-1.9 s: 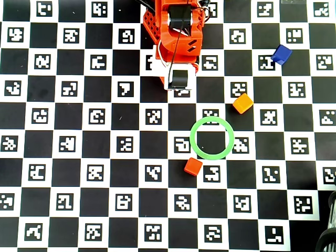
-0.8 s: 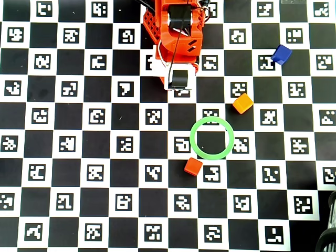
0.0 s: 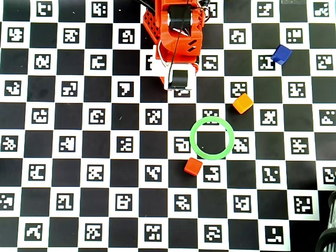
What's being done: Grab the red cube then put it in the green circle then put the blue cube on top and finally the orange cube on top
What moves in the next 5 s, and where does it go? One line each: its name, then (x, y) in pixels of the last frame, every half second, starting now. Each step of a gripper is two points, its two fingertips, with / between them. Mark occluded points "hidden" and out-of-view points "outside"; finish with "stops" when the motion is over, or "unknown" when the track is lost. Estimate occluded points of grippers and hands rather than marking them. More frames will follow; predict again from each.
orange robot gripper: (181, 81)/(176, 81) (181, 81)/(176, 81) (182, 82)/(177, 82) (195, 97)/(189, 90) (198, 140)/(196, 114) (196, 172)/(197, 136) (196, 184)/(196, 148) (195, 194)/(196, 158) (193, 195)/(196, 158) (191, 193)/(198, 158) (185, 189)/(197, 159)

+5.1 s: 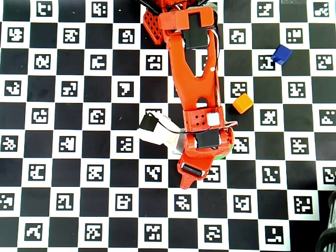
orange robot gripper: (184, 188)/(196, 159) (188, 180)/(196, 160) (191, 171)/(196, 156) (198, 155)/(203, 140) (216, 148)/(217, 134) (219, 149)/(219, 134) (217, 150)/(217, 134) (215, 151)/(214, 133) (213, 152)/(212, 131) (212, 149)/(212, 126) (221, 135)/(223, 108)

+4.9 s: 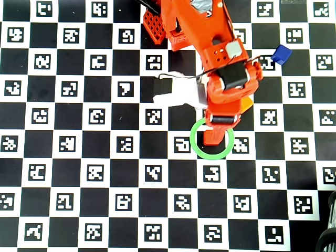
orange robot gripper: (216, 141)/(217, 115) (239, 110)/(247, 80) (292, 76)/(282, 45) (290, 75)/(281, 44) (288, 74)/(280, 44) (288, 74)/(280, 44) (294, 74)/(281, 46) (300, 71)/(280, 46) (304, 68)/(278, 47) (299, 64)/(277, 48) (290, 59)/(277, 50)

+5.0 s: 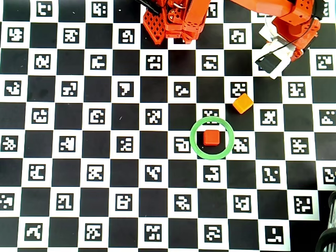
orange robot gripper: (290, 59)/(277, 50) (304, 73)/(292, 62) (239, 137)/(237, 122) (230, 142)/(228, 127) (221, 146)/(220, 131) (216, 150)/(215, 134) (216, 150)/(215, 133) (216, 150)/(213, 132) (219, 146)/(218, 126) (228, 138)/(230, 112) (238, 130)/(241, 97)

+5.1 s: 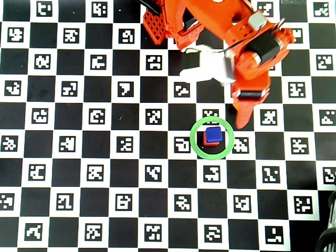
orange robot gripper: (239, 128)/(244, 94) (255, 119)/(252, 87) (245, 126)/(242, 94) (246, 127)/(240, 97) (250, 128)/(239, 98) (257, 127)/(239, 98) (248, 112)/(239, 98) (239, 124)/(233, 109) (229, 135)/(227, 120) (224, 140)/(223, 125) (220, 144)/(220, 128)

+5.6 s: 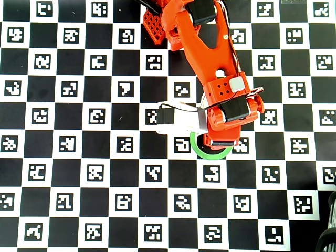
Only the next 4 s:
orange robot gripper: (216, 149)/(216, 132) (202, 150)/(203, 127) (189, 151)/(190, 121) (176, 144)/(175, 115) (166, 110)/(161, 106) (173, 101)/(167, 99) (178, 92)/(172, 92) stops

